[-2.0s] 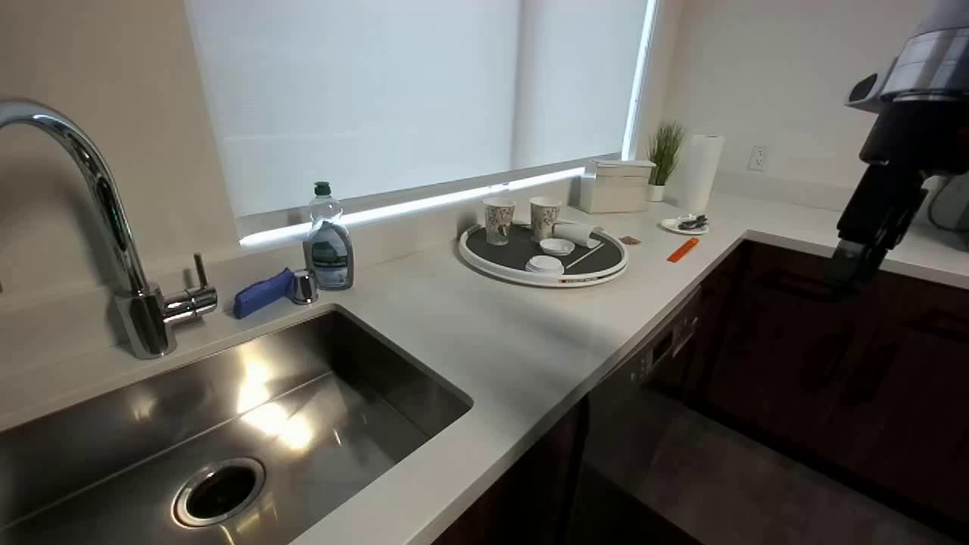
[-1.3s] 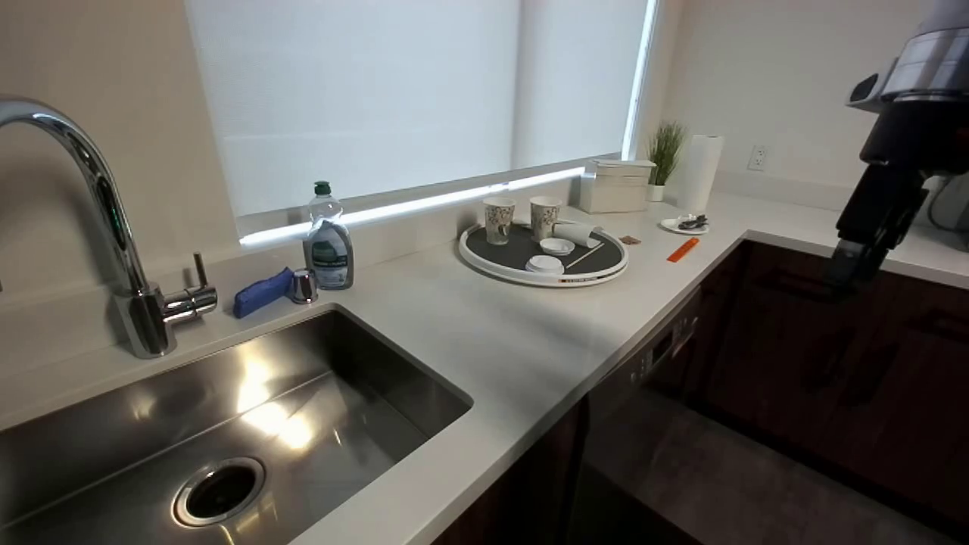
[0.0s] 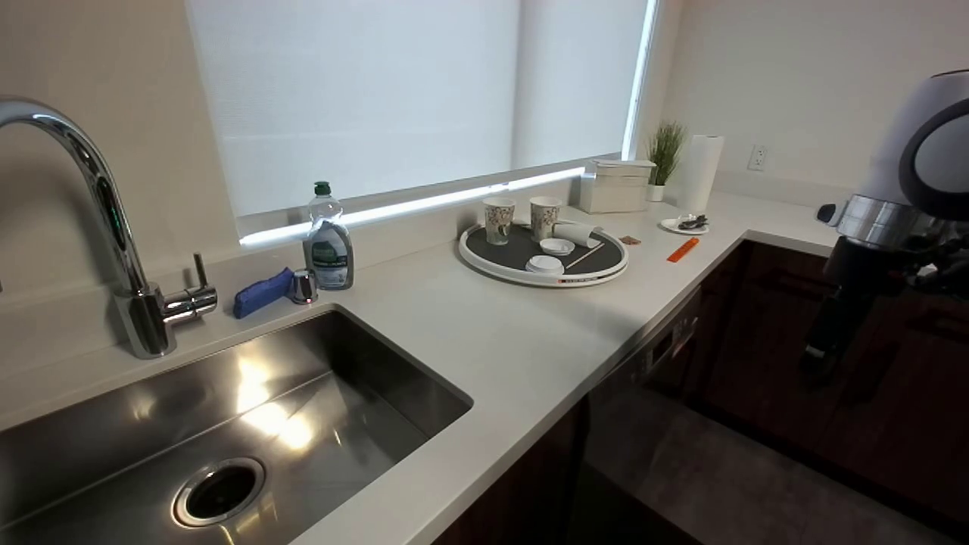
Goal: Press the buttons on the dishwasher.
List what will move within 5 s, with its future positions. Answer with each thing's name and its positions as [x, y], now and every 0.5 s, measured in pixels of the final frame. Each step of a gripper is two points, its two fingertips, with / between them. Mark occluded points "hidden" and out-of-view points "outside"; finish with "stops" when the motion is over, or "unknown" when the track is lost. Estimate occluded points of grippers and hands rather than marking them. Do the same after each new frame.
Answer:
gripper: [827, 352]/[808, 370] [826, 348]/[805, 365] [805, 332]/[785, 351] [782, 349]/[760, 368] [781, 350]/[758, 368] [741, 349]/[732, 372] [700, 364]/[697, 388] [677, 371]/[668, 390] [668, 370]/[652, 386] stops

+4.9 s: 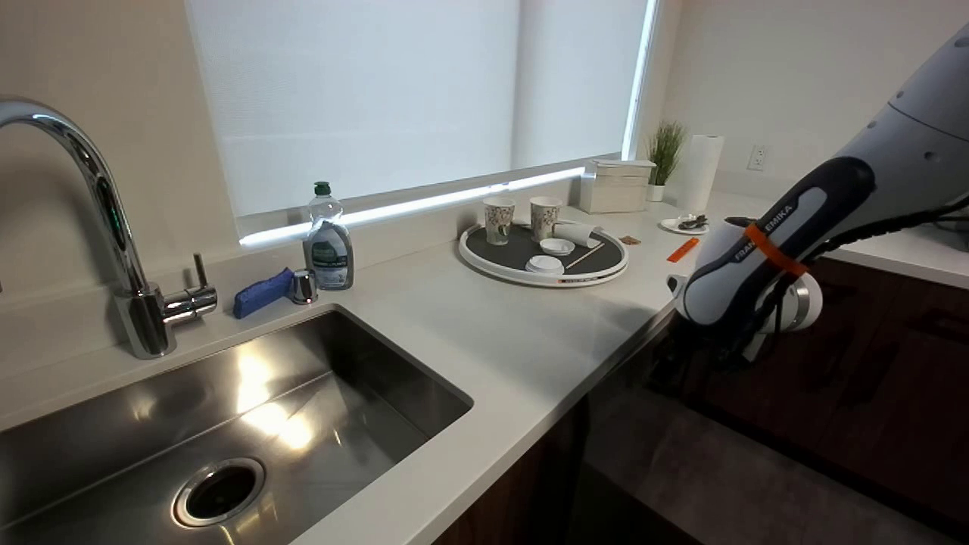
gripper: [668, 371]/[654, 390] [660, 375]/[655, 382] [654, 379]/[654, 379] [655, 384]/[655, 384] [655, 383]/[655, 384] [650, 383]/[649, 383] stops

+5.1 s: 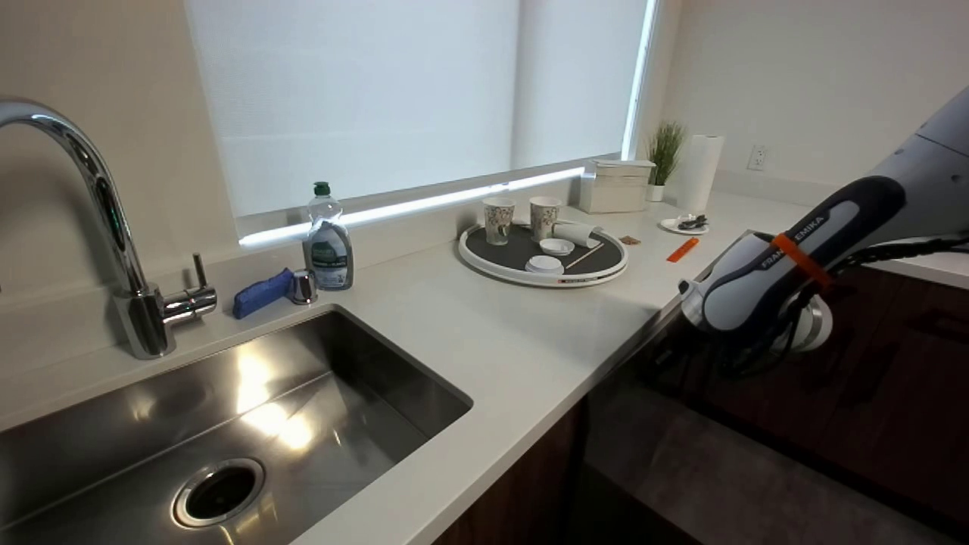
gripper: [645, 380]/[645, 380] [645, 381]/[645, 381] [643, 384]/[643, 384] [655, 385]/[655, 385] [668, 382]/[668, 382] [667, 375]/[667, 376] [664, 376]/[664, 376] [663, 377]/[662, 377] [661, 375]/[661, 375] [655, 371]/[655, 372] [652, 372]/[652, 372]

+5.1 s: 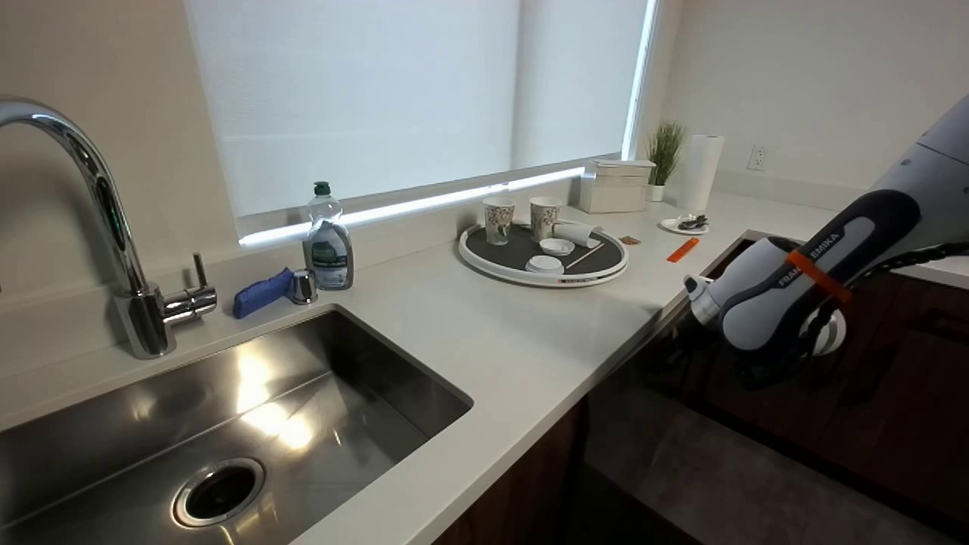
gripper: [652, 372]/[652, 372] [651, 371]/[651, 371] [651, 372]/[650, 372] [651, 372]/[650, 372] [650, 372]/[650, 372] [651, 372]/[651, 373] [648, 378]/[648, 378] [651, 389]/[651, 390] [665, 395]/[665, 395] [694, 387]/[681, 393] [723, 362]/[700, 376]

